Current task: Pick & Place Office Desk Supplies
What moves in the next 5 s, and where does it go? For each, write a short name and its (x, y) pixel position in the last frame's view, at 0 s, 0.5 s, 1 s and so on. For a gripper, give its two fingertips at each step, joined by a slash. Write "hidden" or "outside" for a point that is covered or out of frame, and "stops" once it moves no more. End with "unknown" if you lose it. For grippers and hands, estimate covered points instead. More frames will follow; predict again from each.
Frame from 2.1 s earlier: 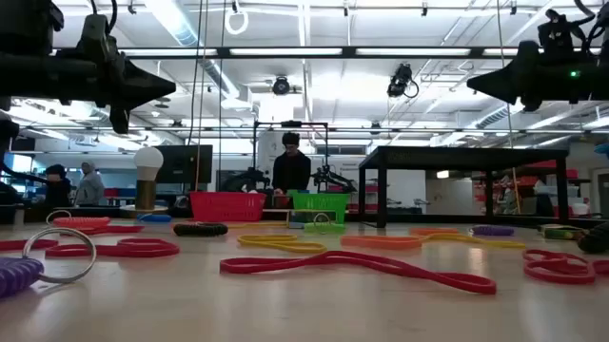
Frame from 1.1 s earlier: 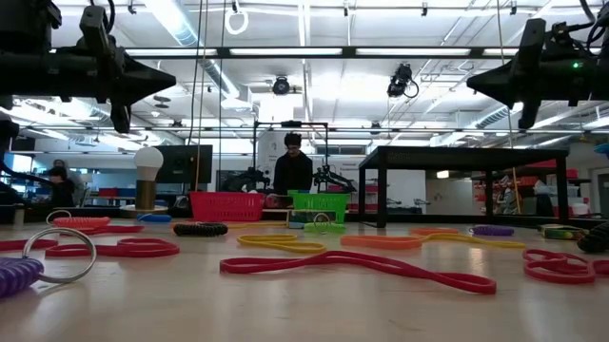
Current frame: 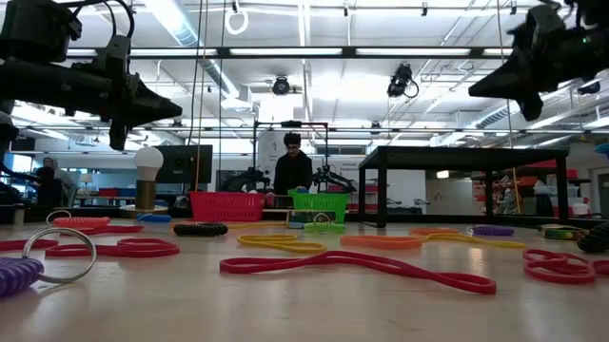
blue plastic basket: (605, 154) (605, 154) (605, 154) (605, 154) (605, 154) (602, 169) (598, 193) (532, 184) (450, 167) (424, 186) (434, 206)
robot's left gripper: (182, 111)/(182, 111) (181, 111)/(181, 110) (180, 120)/(180, 119) (181, 127)/(182, 126) stops
robot's right gripper: (468, 95)/(468, 95) (516, 73)/(513, 77) outside outside outside outside outside outside (468, 140)/(470, 142) (449, 180)/(461, 184) (480, 136)/(471, 149)

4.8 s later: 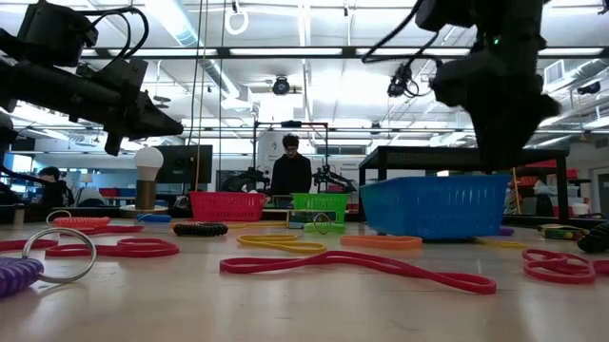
blue plastic basket: (434, 206) (434, 206) (431, 159) (441, 97) (461, 95) (482, 124) (492, 136) (495, 136) (500, 136) stops
robot's right gripper: (486, 164)/(502, 169) (479, 172)/(459, 177) (461, 184)/(460, 184) (445, 50)/(445, 50) (495, 113)/(495, 113) (513, 133)/(512, 133) (516, 134)/(516, 134) (516, 134)/(515, 134) (524, 135)/(521, 135) (520, 134)/(514, 132) (499, 108)/(496, 106)

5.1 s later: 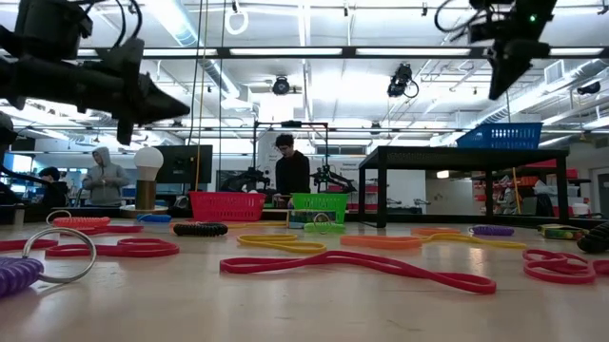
red plastic basket: (227, 206) (227, 206) (227, 206) (227, 206) (227, 206) (227, 206) (227, 205) (228, 193) (245, 153) (294, 146) (370, 159)
robot's left gripper: (190, 110)/(190, 109) (200, 101)/(200, 101) (215, 121)/(215, 121) (225, 129)/(226, 128) (220, 136)/(221, 135) (215, 169)/(219, 166) (216, 199)/(219, 201) (223, 177)/(223, 177) (230, 144)/(229, 144) (270, 144)/(269, 145) (334, 157)/(333, 158)
robot's right gripper: (491, 99)/(489, 98) (432, 57)/(432, 57) (381, 24)/(381, 24) (345, 19)/(345, 20) (343, 17)/(343, 18) (343, 17)/(343, 18) (343, 17)/(343, 18) (343, 17)/(343, 18) (343, 16)/(343, 17) (361, 11)/(362, 12) outside

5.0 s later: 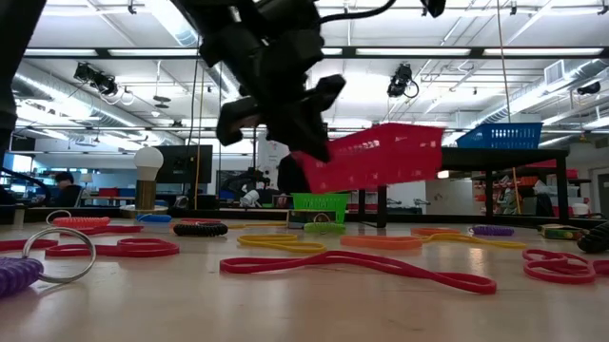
red plastic basket: (370, 159) (381, 175) (392, 192) (403, 208) (403, 208) (403, 208) (404, 196) (412, 143) (419, 89) (435, 120) (443, 134)
robot's left gripper: (334, 157)/(333, 158) (360, 185)/(353, 189) (338, 112)/(335, 111) (315, 95)/(315, 95) (287, 96)/(287, 96) (282, 100)/(282, 99) (281, 100)/(282, 99) (280, 102)/(281, 101) (280, 102)/(281, 101) (279, 107)/(279, 106) (278, 107)/(279, 106)
robot's right gripper: outside outside outside (429, 29)/(429, 29) (460, 81)/(451, 86) (473, 162)/(444, 160) (450, 196)/(448, 195) (439, 32)/(438, 32) (423, 52)/(422, 53) (447, 122)/(446, 122) (451, 137)/(451, 137)

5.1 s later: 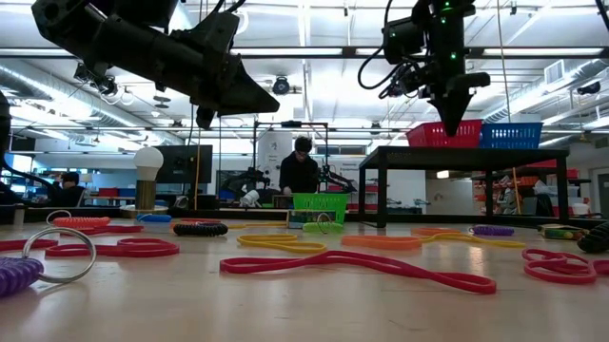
robot's left gripper: (278, 107)/(279, 106) (278, 107)/(279, 106) (279, 107)/(279, 106) (279, 106)/(279, 106) (279, 106)/(279, 105) (279, 105)/(280, 105) (280, 105)/(280, 104) (280, 106)/(280, 105) (280, 115)/(280, 114) (274, 141)/(274, 140) (264, 158)/(270, 154)
robot's right gripper: (452, 137)/(452, 137) (455, 137)/(452, 136) (458, 104)/(456, 103) (479, 114)/(480, 114) (502, 128)/(502, 128) (477, 117)/(478, 117) (458, 133)/(459, 133) (462, 133)/(463, 133) (463, 130)/(464, 130) (443, 70)/(444, 70) (427, 35)/(427, 36)

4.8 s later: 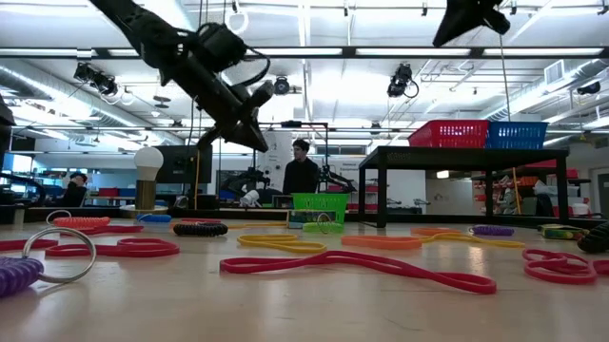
green plastic basket: (320, 208) (320, 208) (316, 207) (318, 186) (323, 154) (330, 126) (339, 109) (355, 136) (404, 168) (425, 203) (425, 203)
robot's left gripper: (266, 149)/(269, 147) (272, 176)/(283, 169) (291, 202)/(303, 195) (288, 193)/(289, 192) (280, 140)/(281, 139) (290, 132)/(291, 131) (295, 119)/(296, 118) (304, 152)/(305, 150) (348, 175)/(357, 168) (330, 126)/(343, 111) (287, 87)/(287, 86)
robot's right gripper: (434, 45)/(434, 46) (424, 33)/(424, 33) (424, 33)/(424, 33) (424, 28)/(425, 28) (424, 25)/(425, 26) (424, 25)/(424, 26) (411, 34)/(412, 34) (405, 24)/(406, 25) (411, 1)/(411, 1) (417, 2)/(417, 3) (381, 21)/(381, 22)

